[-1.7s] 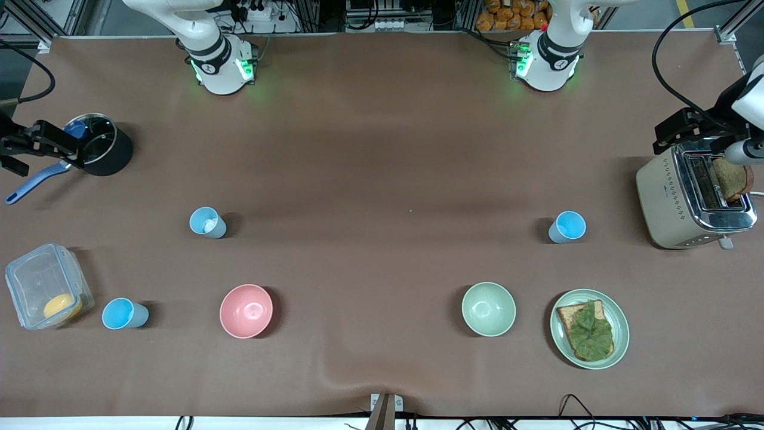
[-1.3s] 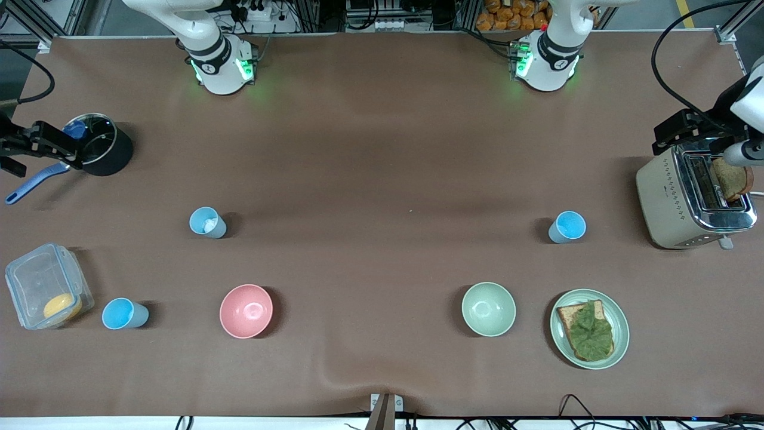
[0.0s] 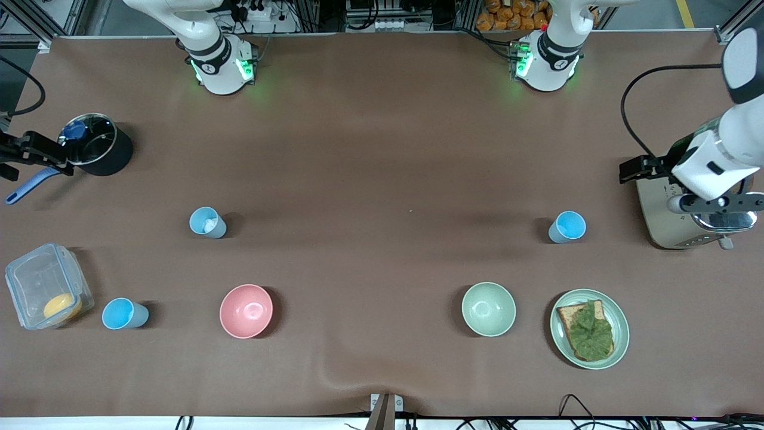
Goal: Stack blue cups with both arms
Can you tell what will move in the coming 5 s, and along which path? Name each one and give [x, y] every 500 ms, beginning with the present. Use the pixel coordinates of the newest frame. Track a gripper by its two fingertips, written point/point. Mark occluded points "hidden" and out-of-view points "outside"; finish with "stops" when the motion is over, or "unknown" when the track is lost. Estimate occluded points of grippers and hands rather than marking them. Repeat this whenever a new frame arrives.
pale blue cup with white contents: [208, 222] [208, 222] [208, 222] [208, 222] [208, 222] [208, 222] [208, 222] [208, 223] [208, 225] [229, 226] [293, 214]
bright blue cup: [567, 227] [567, 227] [567, 227] [567, 227] [567, 227] [567, 227] [567, 227] [567, 231] [580, 226] [602, 204] [609, 187]
robot's left gripper: [622, 180]/[667, 179] [607, 193]/[648, 192] [592, 203]/[629, 202] [580, 212]/[616, 211] [575, 223]/[608, 222] [572, 226]/[595, 225] [576, 226]/[587, 226] [575, 227]/[576, 227] [591, 226]/[592, 226] [623, 205]/[624, 205] [636, 184]/[637, 184]
robot's right gripper: [20, 176]/[71, 171] [25, 180]/[74, 176] [62, 196]/[107, 190] [125, 219]/[163, 213] [153, 220]/[187, 215] [166, 221]/[198, 218] [170, 222]/[201, 219] [185, 223]/[195, 222] [191, 223]/[193, 223] [210, 229]/[211, 229] [284, 211]/[285, 211]

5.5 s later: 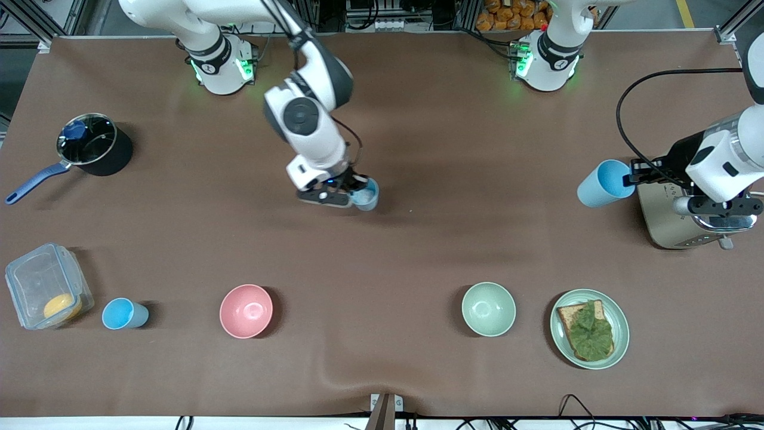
pale blue cup with white contents: [364, 193] [389, 196] [390, 198] [390, 198] [390, 198] [390, 198] [390, 198] hidden hidden hidden hidden
bright blue cup: [605, 183] [585, 177] [580, 173] [548, 169] [491, 165] [442, 173] [405, 178] [394, 183] [391, 189] stops
robot's left gripper: [625, 183]/[626, 183] [604, 177]/[605, 177] [600, 174]/[601, 174] [572, 168]/[573, 168] [511, 165]/[512, 165] [462, 172]/[463, 172] [413, 177]/[414, 177] [406, 181]/[407, 181] [402, 190]/[403, 190] [397, 190]/[400, 190] [396, 185]/[426, 187]
robot's right gripper: [350, 191]/[351, 191] [377, 193]/[378, 193] [369, 194]/[384, 198] [326, 200]/[352, 207] [237, 209]/[268, 211] [139, 177]/[179, 172] [92, 166]/[135, 160] [78, 167]/[122, 163] [78, 170]/[122, 167] [71, 171]/[117, 168] [76, 175]/[122, 172]

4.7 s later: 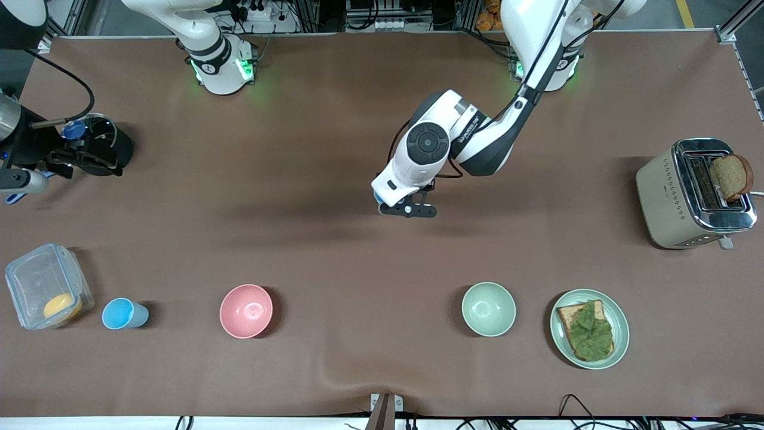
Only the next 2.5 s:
robot's left gripper: [392, 189]/[406, 190] [426, 186]/[465, 187] [537, 204]/[580, 196] [579, 193]/[624, 184] [636, 165]/[686, 161] [636, 157]/[685, 154]

